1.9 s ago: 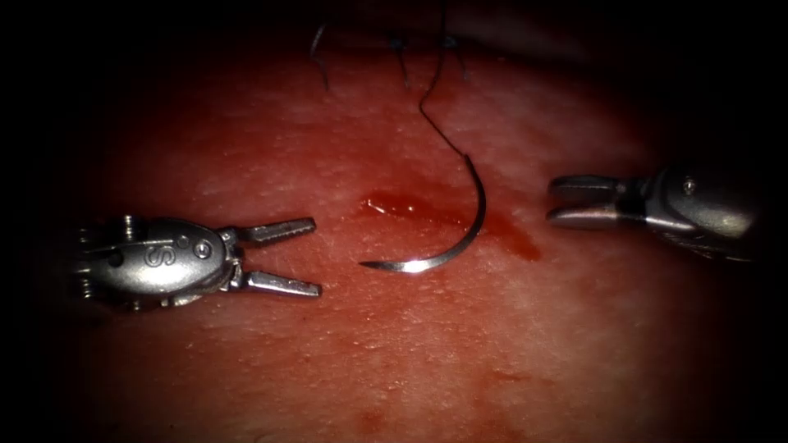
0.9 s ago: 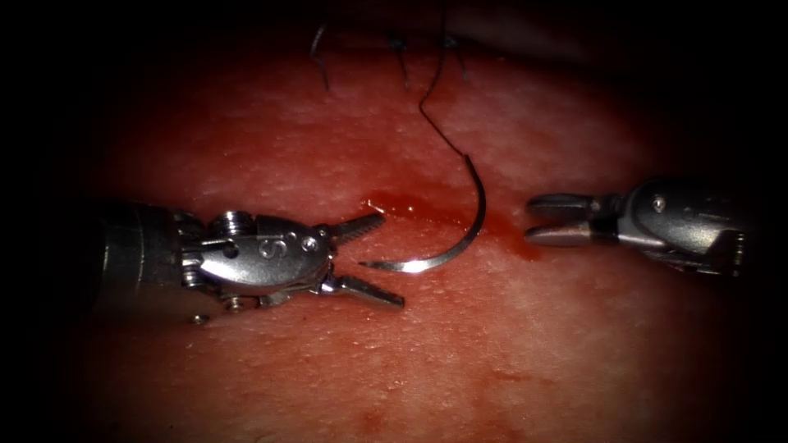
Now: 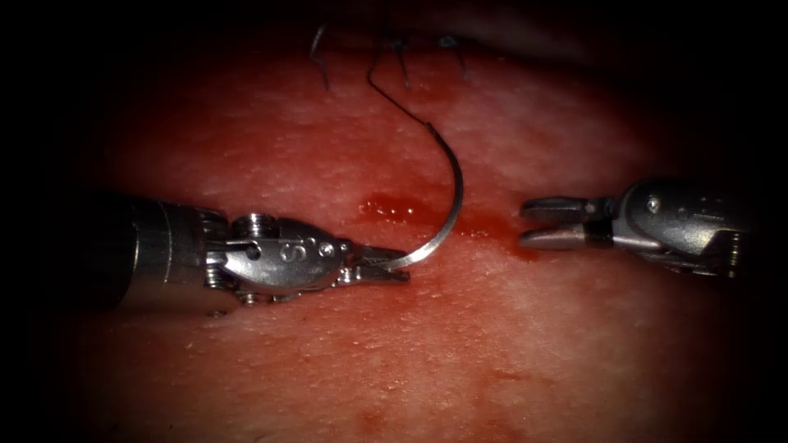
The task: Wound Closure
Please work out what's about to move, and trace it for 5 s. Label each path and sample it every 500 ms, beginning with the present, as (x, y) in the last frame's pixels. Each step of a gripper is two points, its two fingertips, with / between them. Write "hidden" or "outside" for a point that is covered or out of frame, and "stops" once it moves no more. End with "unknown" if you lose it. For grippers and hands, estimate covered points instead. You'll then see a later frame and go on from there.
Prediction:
curved suture needle: (442, 214) (451, 207) (461, 213) (465, 221) (477, 231) (484, 236) (475, 242) (457, 261) (445, 257) (442, 236) (439, 226)
black suture thread: (378, 69) (408, 55) (419, 63) (423, 67) (433, 69) (451, 79) (469, 100) (532, 141) (512, 165) (415, 166) (349, 171)
left gripper: (406, 257)/(410, 276) (409, 247)/(410, 269) (408, 253)/(408, 272) (413, 258)/(412, 277) (411, 249)/(421, 304) (407, 215)/(427, 320) (419, 188)/(426, 290) (464, 228)/(445, 308) (464, 260)/(453, 304) (468, 251)/(469, 275) (466, 237)/(474, 260)
right gripper: (520, 209)/(518, 240) (526, 172)/(512, 221) (517, 154)/(497, 187) (493, 170)/(477, 195) (476, 183)/(468, 199) (483, 181)/(477, 202) (475, 186)/(473, 210) (458, 206)/(464, 234) (448, 205)/(451, 235) (450, 168)/(446, 238) (446, 139)/(429, 237)

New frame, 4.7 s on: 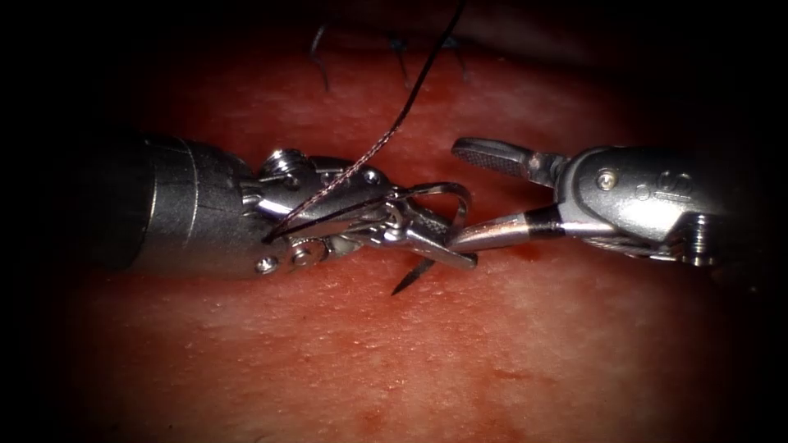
curved suture needle: (442, 226) (437, 226) (432, 226) (431, 226) (429, 224) (428, 225) (464, 218) (554, 201) (567, 185) (529, 169) (492, 154)
black suture thread: (357, 165) (343, 176) (329, 186) (313, 176) (300, 173) (291, 175) (351, 177) (514, 181) (566, 179) (544, 173) (522, 167)
left gripper: (467, 239)/(475, 262) (465, 236)/(474, 259) (463, 234)/(472, 255) (460, 235)/(467, 256) (456, 236)/(463, 257) (453, 237)/(460, 258) (447, 229)/(456, 266) (436, 203)/(450, 282) (429, 215)/(442, 294) (424, 252)/(432, 304) (419, 289)/(423, 315)
right gripper: (453, 148)/(445, 244) (441, 133)/(419, 232) (428, 119)/(394, 220) (411, 138)/(389, 206) (416, 133)/(381, 207) (409, 137)/(376, 198) (432, 143)/(416, 174) (524, 125)/(513, 155) (537, 111)/(529, 141) (499, 100)/(493, 129) (461, 88)/(456, 118)

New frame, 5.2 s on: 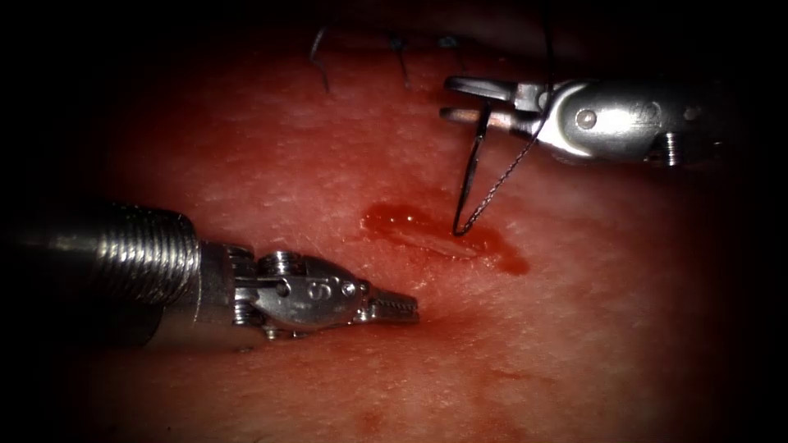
curved suture needle: (477, 148) (467, 144) (458, 139) (446, 152) (425, 192) (406, 237) (409, 248) (416, 245) (424, 241) stops
black suture thread: (513, 165) (500, 161) (486, 158) (469, 171) (449, 210) (442, 242) (444, 237) (448, 227) (454, 212) (468, 200) (467, 186)
left gripper: (417, 304)/(419, 319) (414, 301)/(415, 317) (410, 298)/(411, 315) (408, 295)/(410, 312) (405, 290)/(407, 307) (396, 283)/(397, 299) (391, 281)/(391, 297) stops
right gripper: (446, 84)/(441, 113) (438, 81)/(434, 110) (431, 79)/(427, 106) (418, 96)/(413, 122) (393, 144)/(390, 168) (377, 187)/(375, 212) (380, 197)/(376, 226) (387, 197)/(381, 230) (395, 193)/(386, 226) stops

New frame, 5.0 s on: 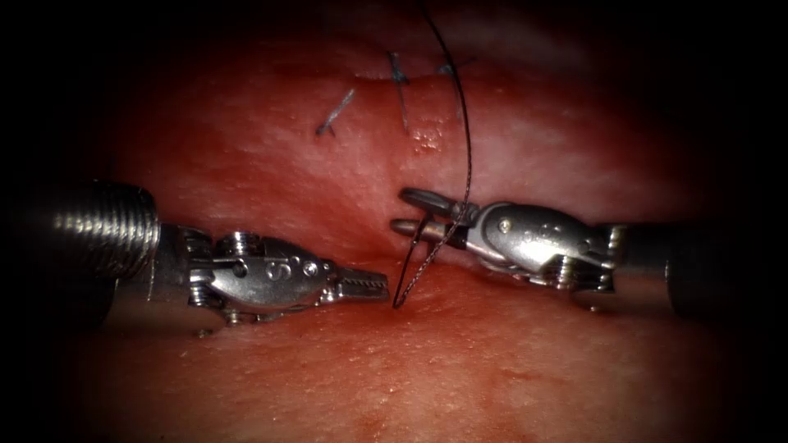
curved suture needle: (426, 244) (416, 268) (428, 250) (430, 235) (432, 231) (437, 225) (458, 213) (463, 198) (463, 186) (464, 175) (462, 166)
black suture thread: (467, 186) (453, 175) (461, 156) (459, 144) (459, 148) (474, 137) (528, 141) (542, 133) (545, 140) (543, 136) (531, 125)
left gripper: (388, 279)/(389, 295) (388, 279)/(389, 295) (390, 279)/(393, 295) (411, 264)/(413, 278) (411, 282)/(412, 294) stops
right gripper: (400, 193)/(390, 224) (399, 251)/(398, 260) (435, 207)/(446, 268) (458, 185)/(432, 250) (435, 176)/(412, 231) (426, 194)/(416, 213) (447, 170)/(440, 191) (452, 146)/(448, 170) (459, 128)/(454, 151) (461, 116)/(455, 138) (460, 105)/(453, 127)

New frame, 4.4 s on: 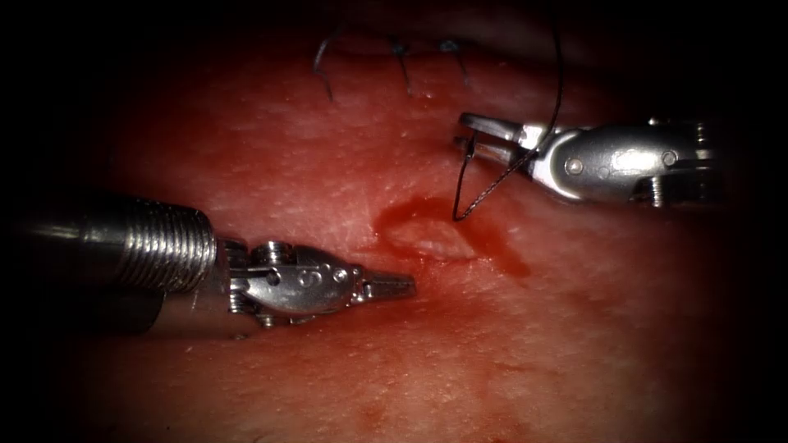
curved suture needle: (464, 177) (463, 168) (461, 158) (459, 149) (458, 143) (450, 137) (436, 144) (431, 158) (429, 192) (427, 217) (434, 212)
black suture thread: (545, 138) (534, 127) (522, 116) (510, 105) (505, 81) (471, 39) (432, 28) (430, 31) (427, 44) (405, 59) (436, 58)
right gripper: (462, 118)/(456, 140) (460, 107)/(453, 129) (458, 96)/(451, 118) (457, 85)/(449, 107) (459, 77)/(451, 97) (450, 75)/(440, 90) (425, 85)/(418, 98) (418, 104)/(411, 116) (413, 148)/(407, 158) (416, 169)/(393, 191) (419, 142)/(394, 169)

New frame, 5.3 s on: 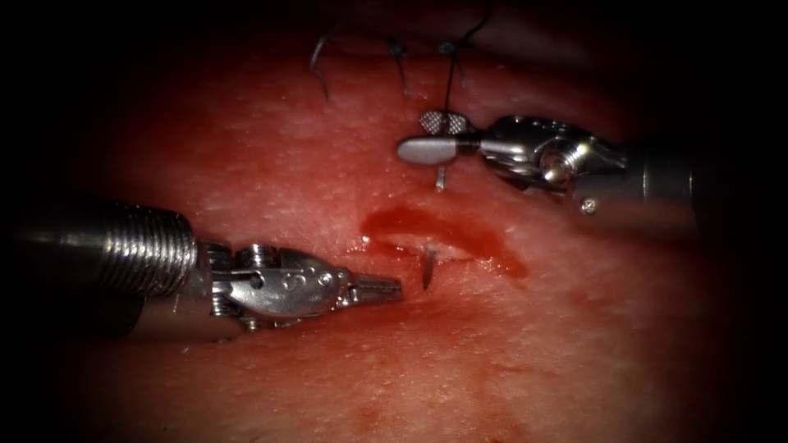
curved suture needle: (437, 207) (429, 220) (423, 230) (428, 224) (428, 227) (419, 254) (410, 280) (405, 293) (419, 219) (431, 160) (448, 192)
black suture thread: (454, 57) (467, 67) (477, 73) (479, 65) (476, 70) (459, 86) (442, 102) (427, 116) (420, 104) (421, 82) (433, 95)
left gripper: (400, 282)/(403, 298) (399, 282)/(402, 298) (394, 279)/(396, 297) (382, 258)/(380, 296) (418, 225)/(407, 310) (419, 261)/(409, 325) (420, 297)/(412, 339) (425, 317)/(419, 343) (444, 244)/(443, 274) (457, 190)/(456, 219) (472, 229)/(469, 253)
right gripper: (421, 121)/(398, 149) (411, 142)/(397, 161) (413, 149)/(404, 165) (461, 108)/(440, 139) (485, 105)/(469, 136) (486, 127)/(473, 152) (487, 149)/(478, 167) (488, 167)/(481, 181) (494, 154)/(486, 176) (502, 129)/(494, 156) (495, 133)/(488, 146)

